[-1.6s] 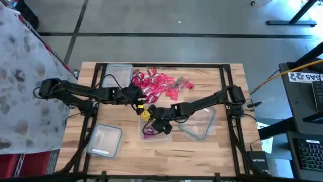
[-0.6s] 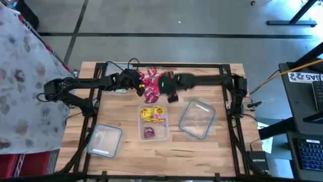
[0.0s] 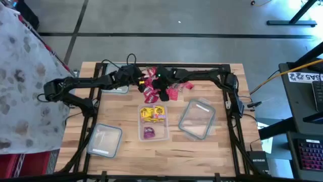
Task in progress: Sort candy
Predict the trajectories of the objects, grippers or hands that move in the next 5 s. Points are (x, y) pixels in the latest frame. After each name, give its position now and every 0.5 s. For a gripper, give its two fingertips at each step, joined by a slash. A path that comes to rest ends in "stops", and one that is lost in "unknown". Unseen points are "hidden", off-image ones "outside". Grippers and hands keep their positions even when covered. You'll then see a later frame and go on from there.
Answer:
clear open plastic container: (153, 122) (151, 123) (150, 124) (148, 125) (148, 125) (148, 125) (148, 125) (148, 125) (148, 125) (150, 127) (156, 133)
purple wrapped candy: (149, 132) (151, 133) (154, 133) (155, 133) (155, 133) (155, 133) (155, 133) hidden hidden (157, 134) (164, 140)
red candy packet: (151, 99) (151, 97) (150, 96) (149, 100) (145, 110) (142, 120) (141, 124) (142, 129) (142, 131) (145, 134) (152, 142)
left gripper: (142, 87)/(144, 82) (142, 87)/(144, 82) (142, 86)/(144, 81) (141, 88)/(144, 83) (139, 93)/(142, 88) (138, 98)/(140, 94) (134, 113)/(138, 106) (134, 115)/(138, 107) (135, 113)/(138, 106) (139, 114)/(143, 109) (145, 114)/(149, 109)
right gripper: (154, 96)/(151, 90) (153, 96)/(150, 91) (151, 96)/(149, 92) (149, 100)/(147, 97) (147, 111)/(145, 107) (144, 121)/(142, 118) (143, 126)/(142, 122) (144, 130)/(142, 126) (147, 130)/(147, 122) (162, 120)/(160, 111) (162, 112)/(161, 104)

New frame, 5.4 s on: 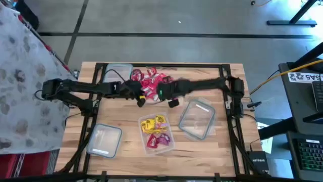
clear container with blue-rimmed lid: (118, 78) (118, 78) (118, 78) (118, 78) (118, 78) (118, 78) (118, 78) (118, 80) (115, 83) (114, 85) (114, 85)
red candy packet: (145, 82) (145, 82) (145, 82) (145, 82) (145, 82) (145, 82) (145, 82) (145, 82) (146, 82) (150, 96) (154, 122)
left gripper: (143, 100)/(145, 96) (142, 90)/(144, 86) (142, 87)/(145, 83) (142, 86)/(145, 81) (142, 86)/(145, 81) (143, 86)/(145, 81) (144, 85)/(148, 80) (145, 84)/(151, 80) (146, 84)/(150, 81) (149, 97)/(152, 94) (153, 123)/(156, 120)
right gripper: (158, 97)/(156, 89) (158, 77)/(156, 70) (156, 80)/(153, 74) (155, 81)/(152, 75) (156, 79)/(154, 74) (159, 79)/(156, 73) (168, 82)/(166, 76) (176, 85)/(174, 78) (176, 84)/(174, 78) (177, 85)/(175, 78) (173, 91)/(171, 84)

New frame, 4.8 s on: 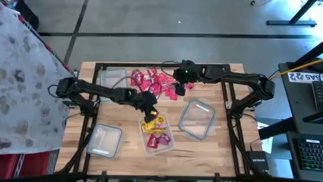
red candy packet: (155, 115) (154, 132) (154, 143) (153, 146) stops
red candy packet: (145, 86) (145, 86) (145, 86) (145, 86) (145, 86) (145, 86) (147, 87) (159, 98) (164, 123) (164, 138) (162, 143)
left gripper: (153, 116)/(156, 113) (152, 133)/(155, 130) (152, 144)/(155, 141) (151, 140)/(155, 136) (150, 111)/(155, 107) (149, 88)/(154, 84) (149, 88)/(153, 85) (156, 99)/(158, 96) (158, 124)/(160, 121) (160, 138)/(162, 135) (154, 137)/(161, 130)
right gripper: (176, 85)/(174, 79) (170, 97)/(168, 89) (170, 99)/(168, 92) (171, 99)/(169, 92) (171, 96)/(169, 89) (171, 93)/(169, 86) (170, 93)/(168, 86) (170, 93)/(168, 86) (169, 94)/(167, 87) (167, 97)/(166, 89) (167, 98)/(166, 90)

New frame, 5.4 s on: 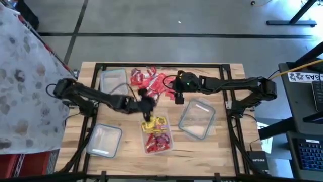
red candy packet: (138, 78) hidden hidden hidden hidden hidden hidden (151, 97) (155, 131) (156, 135) (156, 136)
left gripper: (150, 114)/(155, 107) (143, 85)/(149, 78) (140, 85)/(146, 79) (142, 87)/(147, 81) (145, 88)/(150, 83) (142, 84)/(146, 80) (144, 86)/(147, 83) (149, 98)/(152, 95) (152, 133)/(155, 130) (152, 139)/(157, 133) (150, 139)/(157, 131)

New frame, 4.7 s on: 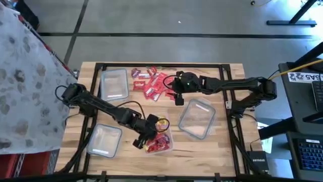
red candy packet: (139, 86) (139, 86) (139, 86) (139, 86) (139, 86) (146, 94) (152, 105) (156, 121) (161, 138) stops
left gripper: (151, 140)/(157, 133) (148, 129)/(155, 122) (144, 105)/(151, 99) (141, 89)/(148, 84) (139, 89)/(144, 85) (145, 96)/(149, 93) (150, 106)/(154, 104) (154, 123)/(159, 120) (158, 139)/(164, 137) (156, 132)/(165, 130) (152, 101)/(160, 98)
right gripper: (169, 94)/(168, 86) (169, 94)/(168, 86) (169, 94)/(168, 86) (169, 94)/(168, 87) (169, 95)/(168, 87) (169, 95)/(168, 87) (169, 96)/(168, 88) (169, 99)/(168, 91) (169, 102)/(168, 95) (173, 100)/(172, 93) (177, 88)/(176, 81)

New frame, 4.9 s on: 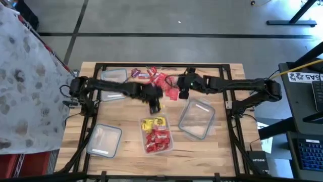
red candy packet: (152, 71) (152, 71) hidden hidden (159, 117) hidden hidden hidden hidden hidden hidden
left gripper: (153, 108)/(161, 105) (149, 74)/(156, 70) (151, 76)/(157, 72) (154, 85)/(157, 83) (155, 120)/(158, 117) (152, 130)/(155, 128) (149, 139)/(153, 136) (149, 140)/(154, 136) (148, 139)/(155, 130) (143, 117)/(151, 110) (139, 95)/(146, 90)

